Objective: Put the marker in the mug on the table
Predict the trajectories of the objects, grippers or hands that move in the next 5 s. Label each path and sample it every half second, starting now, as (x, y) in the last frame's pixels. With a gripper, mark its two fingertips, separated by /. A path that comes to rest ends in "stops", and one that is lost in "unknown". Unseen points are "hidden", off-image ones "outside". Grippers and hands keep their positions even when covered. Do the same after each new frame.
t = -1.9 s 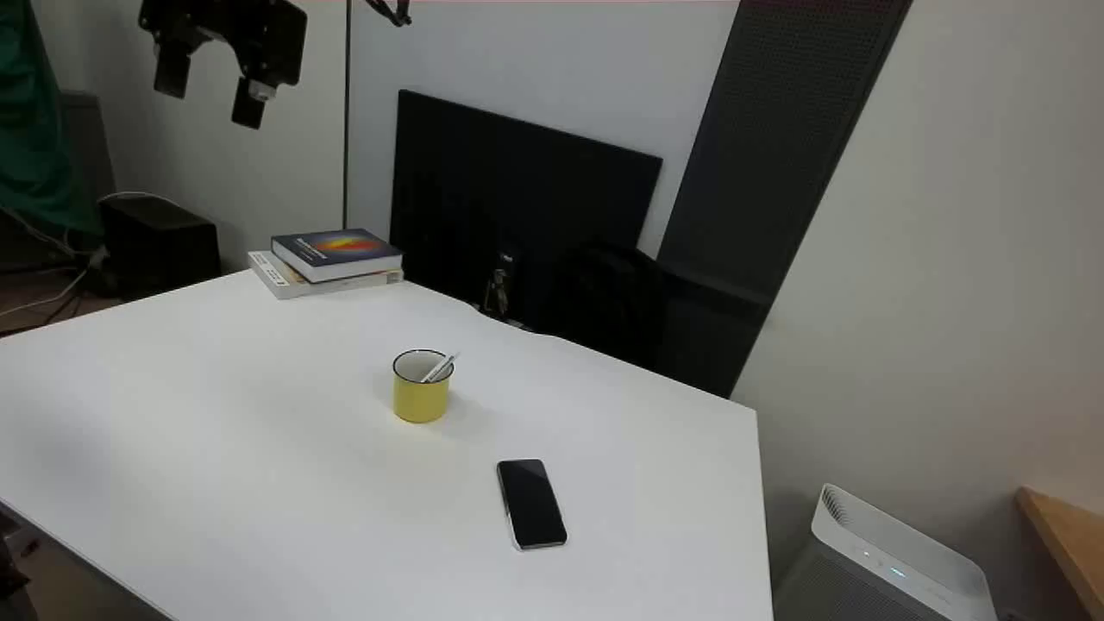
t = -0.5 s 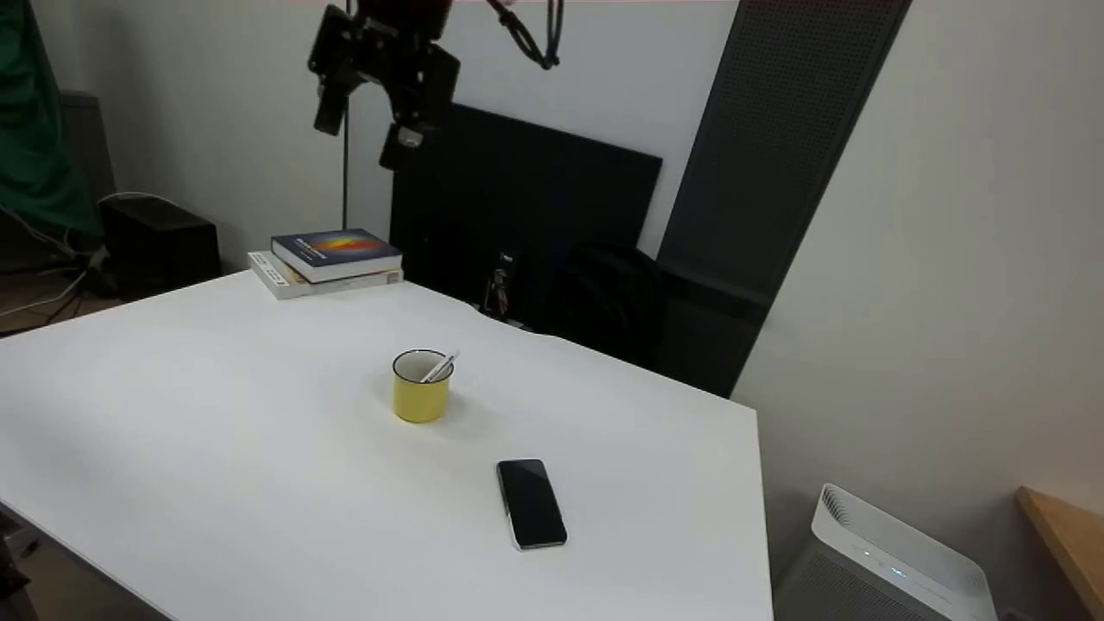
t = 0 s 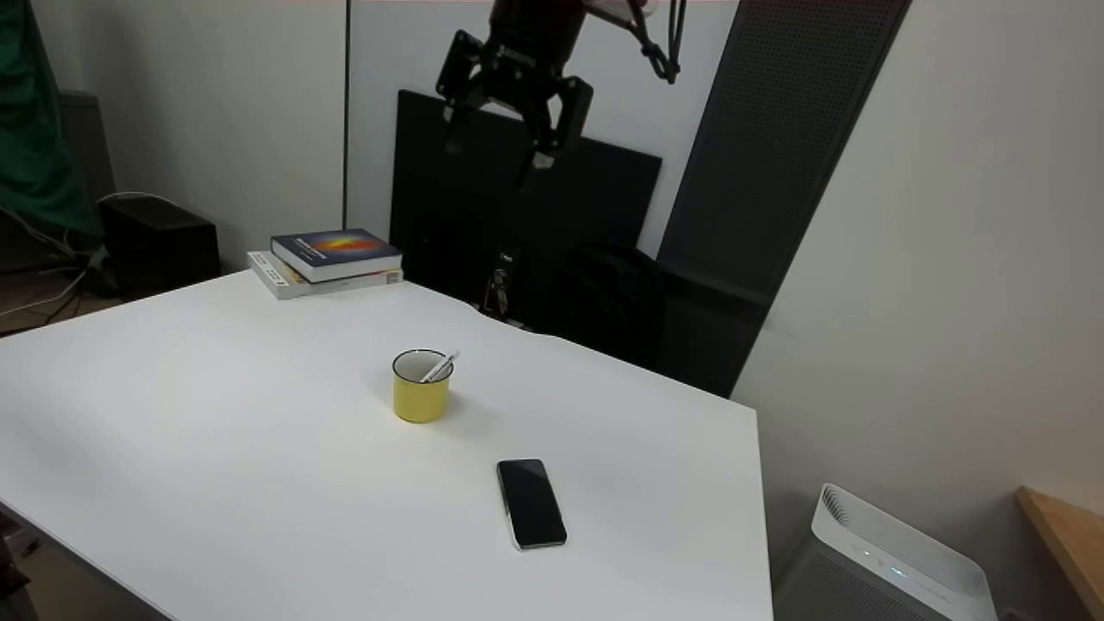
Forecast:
black two-finger gripper: (450, 150)/(521, 185) (518, 174)/(591, 207) (547, 185)/(618, 217) (551, 192)/(620, 225) (552, 193)/(621, 226) (516, 227)/(582, 261) (471, 265)/(530, 298) (449, 290)/(503, 323) (442, 308)/(493, 341) (434, 326)/(483, 359) (431, 334)/(478, 367)

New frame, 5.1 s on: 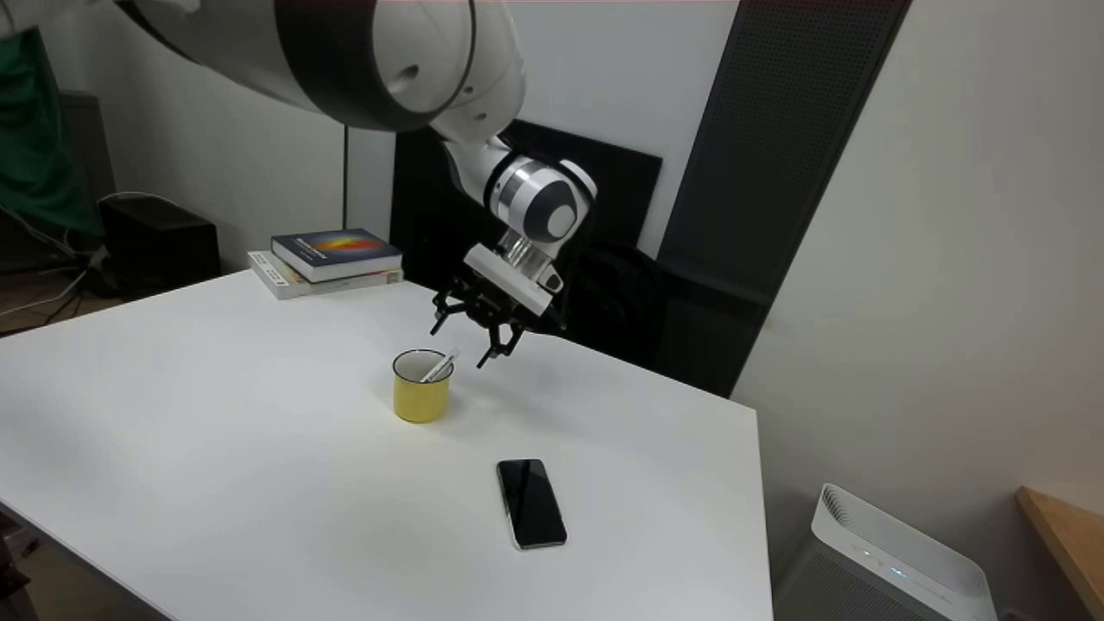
white marker with blue cap: (431, 374) (431, 374) (431, 374) (437, 368) (441, 353) (441, 329) (424, 297) (374, 282) (317, 296) (280, 327) (257, 355)
black two-finger gripper: (431, 335)/(478, 367) (434, 338)/(475, 368) (437, 348)/(467, 370) (439, 355)/(456, 367) (440, 343)/(452, 352) (444, 309)/(456, 317) (433, 268)/(445, 277) (384, 255)/(396, 264) (324, 272)/(339, 281) (285, 303)/(300, 313) (261, 329)/(278, 339)

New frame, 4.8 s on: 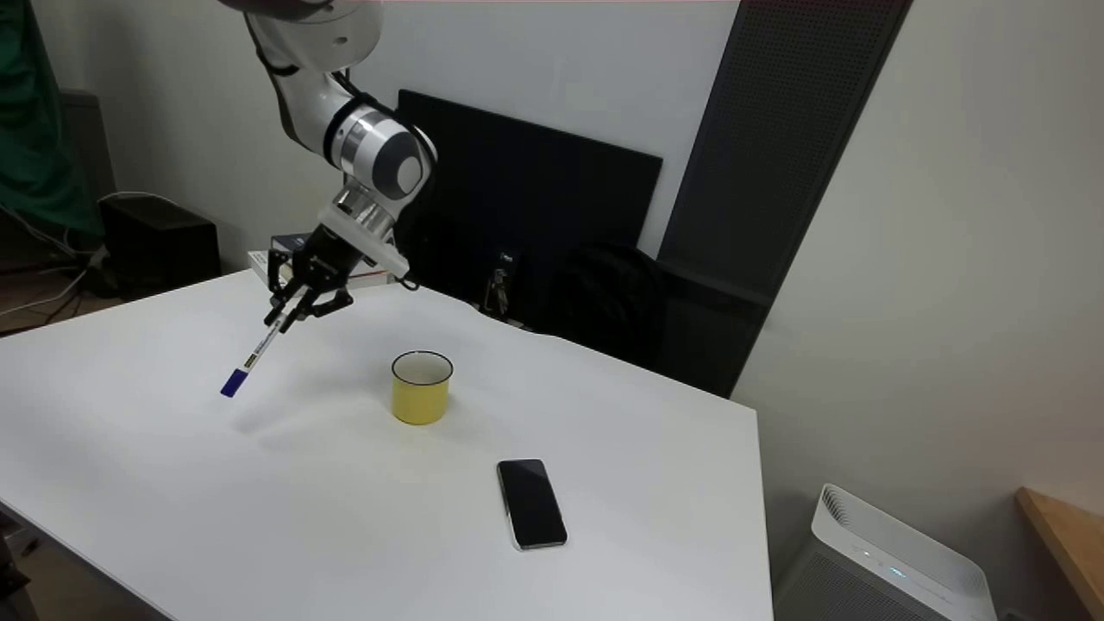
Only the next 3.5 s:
white marker with blue cap: (262, 347) (250, 367) (244, 386) (249, 401) (245, 410) (240, 408) (235, 407) (231, 405)
black two-finger gripper: (266, 323)/(281, 333) (255, 339)/(272, 349) (244, 352)/(269, 363) (235, 348)/(284, 368) (240, 334)/(304, 361) (265, 319)/(324, 345) (290, 303)/(345, 328) (307, 293)/(359, 317)

